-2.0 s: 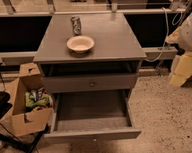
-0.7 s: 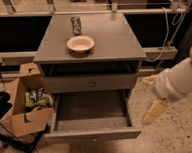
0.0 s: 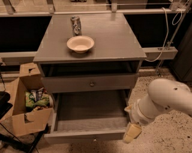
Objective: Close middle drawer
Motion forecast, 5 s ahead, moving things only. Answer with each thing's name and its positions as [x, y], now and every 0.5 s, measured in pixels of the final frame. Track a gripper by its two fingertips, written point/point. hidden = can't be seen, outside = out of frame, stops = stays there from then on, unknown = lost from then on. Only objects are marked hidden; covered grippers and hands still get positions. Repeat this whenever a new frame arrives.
gray wooden drawer: [92, 115] [92, 115] [92, 115] [92, 115] [92, 115] [92, 115] [92, 115] [92, 112] [92, 107] [92, 103] [92, 100]
robot gripper: [125, 109]/[125, 142] [118, 131]/[118, 145] [114, 140]/[113, 146] [112, 142]/[111, 147] [105, 147]/[104, 150] [98, 151]/[97, 152] [93, 149]/[92, 152] [92, 146]/[91, 151] [92, 143]/[91, 148] [92, 139]/[90, 144] [91, 131]/[90, 136]

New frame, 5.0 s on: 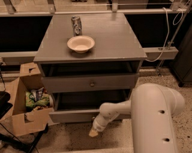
gray wooden drawer: [92, 100] [91, 95] [91, 92] [91, 92] [91, 91] [91, 91] [91, 91] [91, 91] [91, 91] [88, 91] [83, 91]
robot gripper: [91, 131]/[90, 136] [91, 125]/[90, 130] [90, 122]/[89, 126] [90, 119]/[88, 123] [89, 116]/[87, 120] [89, 115]/[87, 121] [91, 108]/[86, 126] [91, 105]/[85, 129] [91, 105]/[85, 128] [89, 107]/[86, 120] [86, 109]/[85, 113]

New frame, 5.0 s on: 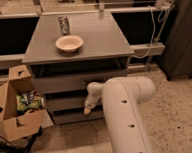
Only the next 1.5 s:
robot gripper: [86, 109]/[85, 113] [88, 113]/[87, 118] [93, 118]/[93, 123] [100, 122]/[101, 128]

